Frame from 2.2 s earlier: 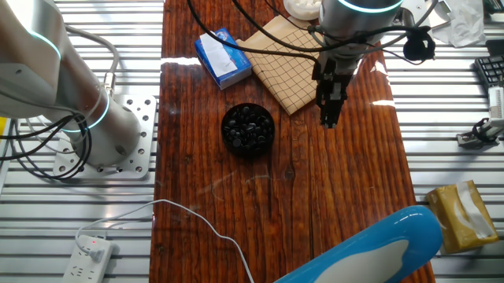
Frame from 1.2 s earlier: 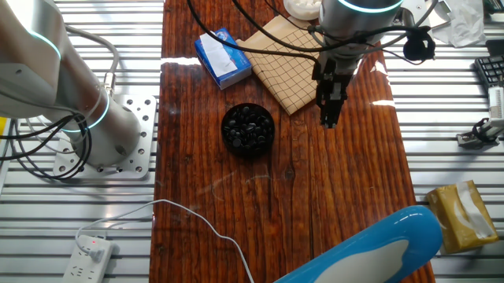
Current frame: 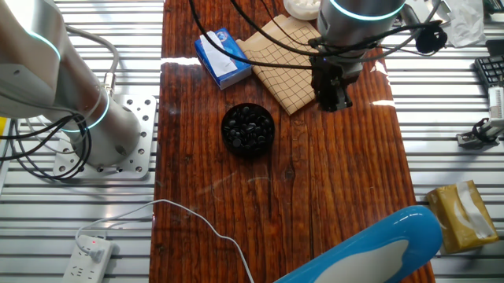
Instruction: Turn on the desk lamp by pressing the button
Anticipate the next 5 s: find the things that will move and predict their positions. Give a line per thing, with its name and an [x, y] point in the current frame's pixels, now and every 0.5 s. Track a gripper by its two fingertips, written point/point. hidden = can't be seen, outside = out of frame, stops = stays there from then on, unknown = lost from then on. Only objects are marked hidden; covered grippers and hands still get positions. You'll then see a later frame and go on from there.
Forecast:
gripper: [318, 98]/[324, 112] [321, 105]/[321, 105] [322, 105]/[322, 105] [322, 106]/[322, 106] [321, 107]/[321, 107] [317, 112]/[317, 112] [310, 125]/[310, 125] [304, 141]/[304, 141] [305, 167]/[305, 167] [305, 170]/[305, 170] [304, 171]/[304, 171]

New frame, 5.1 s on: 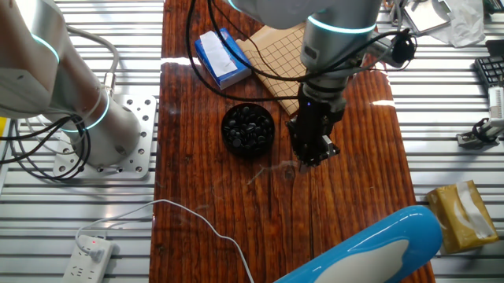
gripper: [304, 172]/[304, 172] [304, 172]/[304, 172] [304, 172]/[304, 172] [303, 172]/[303, 172] [304, 172]/[304, 172] [304, 172]/[304, 172] [303, 173]/[303, 173] [304, 172]/[304, 172] [303, 173]/[303, 173] [303, 173]/[303, 173] [299, 182]/[299, 182]

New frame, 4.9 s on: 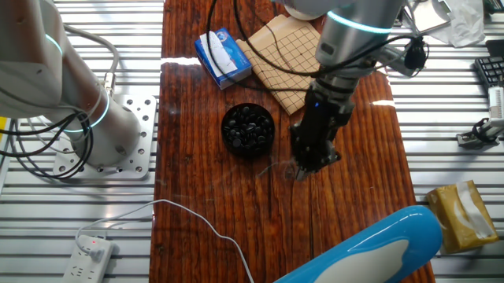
gripper: [300, 179]/[300, 179] [293, 203]/[293, 203] [288, 234]/[288, 234] [290, 248]/[290, 248] [291, 250]/[291, 250] [294, 251]/[294, 251] [300, 252]/[300, 252] stops

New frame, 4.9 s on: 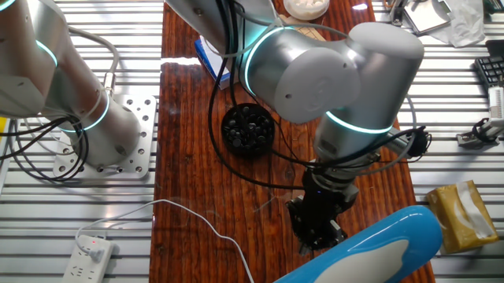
gripper: [303, 253]/[303, 253] [302, 253]/[302, 253] [303, 253]/[303, 253] [303, 253]/[303, 253] [303, 253]/[303, 253] [302, 257]/[302, 257] [297, 275]/[297, 275] outside outside outside outside

